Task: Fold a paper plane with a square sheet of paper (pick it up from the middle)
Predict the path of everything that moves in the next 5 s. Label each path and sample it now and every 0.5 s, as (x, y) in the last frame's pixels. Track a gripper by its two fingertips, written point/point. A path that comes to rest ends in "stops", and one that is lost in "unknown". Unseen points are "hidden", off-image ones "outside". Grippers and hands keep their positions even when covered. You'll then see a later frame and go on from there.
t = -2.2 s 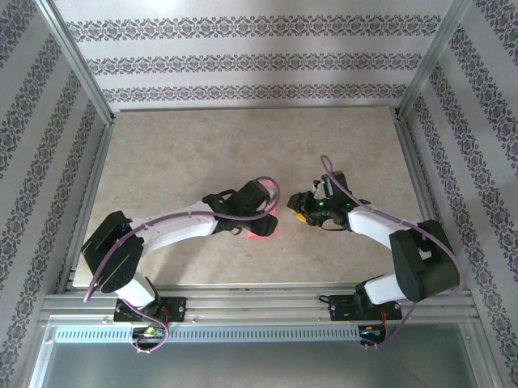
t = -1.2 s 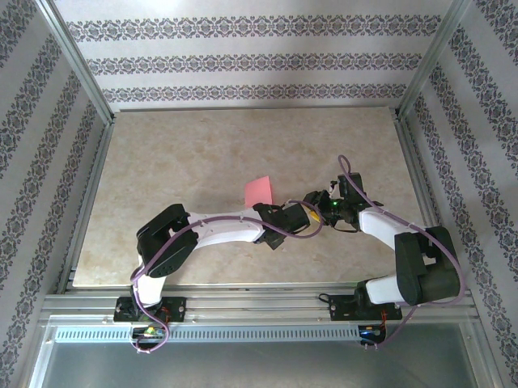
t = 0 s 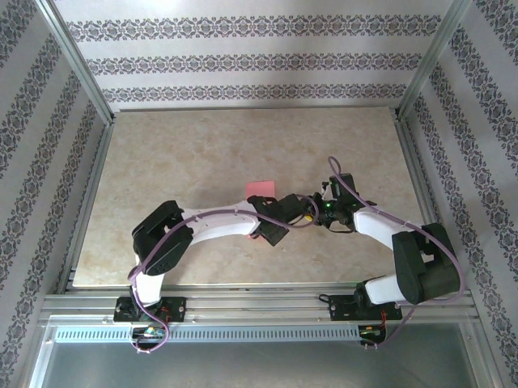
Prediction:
pink folded paper: (261, 209) (262, 209) (262, 209) (262, 209) (261, 208) (259, 207) (257, 206) stops
robot's left gripper: (270, 229)/(270, 230) (267, 223)/(268, 223) (264, 221)/(264, 222) (260, 219)/(260, 219) (258, 216)/(259, 216) (256, 216)/(257, 216) (252, 218)/(253, 218) (250, 214)/(250, 214) (248, 209)/(249, 209) (250, 210)/(250, 210) (253, 208)/(253, 208)
robot's right gripper: (297, 209)/(302, 214) (282, 225)/(283, 225) (275, 229)/(275, 229) (274, 228)/(275, 228) (272, 227)/(273, 228) (267, 223)/(268, 224) (267, 226)/(267, 227) (268, 212)/(269, 213) (258, 219)/(259, 220) (259, 221)/(260, 221) (264, 222)/(264, 223)

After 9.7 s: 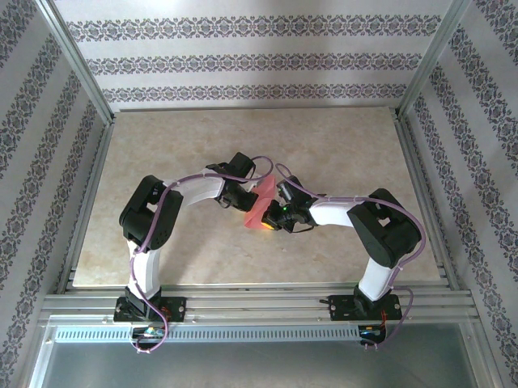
robot's right gripper: (263, 223)/(264, 224) (263, 223)/(263, 223) (262, 224)/(263, 224) (259, 212)/(263, 215) (258, 205)/(259, 206) (254, 204)/(254, 204) (255, 207)/(255, 207) (255, 208)/(256, 209) (256, 210)/(256, 210) (257, 211)/(257, 211) (255, 206)/(256, 206)

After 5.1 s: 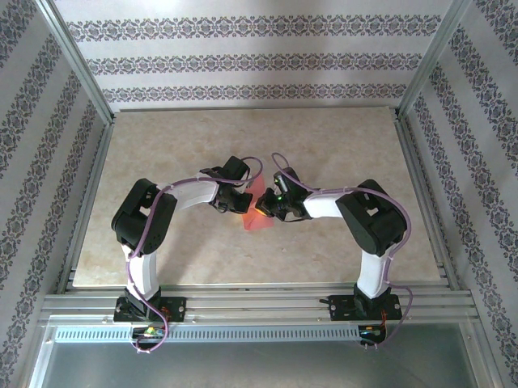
robot's left gripper: (244, 210)/(244, 210) (242, 201)/(248, 203) (249, 201)/(250, 201) (251, 214)/(252, 213) (251, 219)/(251, 219) (251, 223)/(252, 222) (249, 225)/(250, 225) (247, 230)/(248, 230) (243, 229)/(243, 229) (248, 223)/(249, 223) (247, 225)/(248, 225)

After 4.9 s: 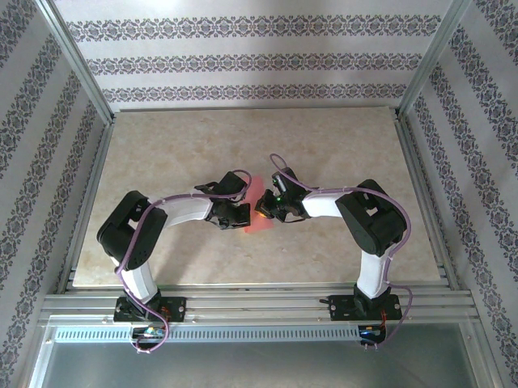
pink folded paper: (254, 204) (254, 204) (253, 204) (253, 204) (252, 204) (251, 204) (251, 203) (252, 203) (252, 202) (255, 199) (267, 188)
robot's right gripper: (257, 210)/(257, 211) (257, 210)/(257, 210) (250, 211)/(250, 211) (254, 218)/(254, 219) (252, 217)/(252, 217) (251, 217)/(252, 217) (256, 211)/(257, 211) (263, 197)/(263, 197) (254, 209)/(255, 209) (263, 199)/(263, 200) (270, 193)/(270, 193)

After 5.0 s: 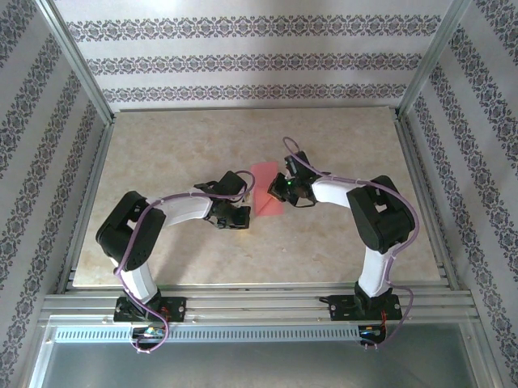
pink folded paper: (267, 188) (267, 189) (268, 189) (267, 189) (267, 189) (277, 182) (285, 177) (277, 186) (266, 199) (257, 209) (257, 209)
robot's left gripper: (246, 227)/(247, 227) (255, 210)/(255, 210) (262, 203)/(262, 203) (260, 207)/(260, 207) (258, 207)/(259, 207) (259, 207)/(259, 207) (257, 208)/(258, 208) (254, 205)/(256, 204) (245, 225)/(245, 224) stops
robot's right gripper: (270, 193)/(270, 193) (267, 200)/(267, 201) (267, 201)/(267, 201) (266, 201)/(266, 201) (265, 198)/(265, 198) (278, 188)/(278, 189) (284, 182)/(284, 183) (268, 204)/(268, 204) (255, 217)/(255, 217) (254, 216)/(254, 217) (260, 213)/(260, 213)

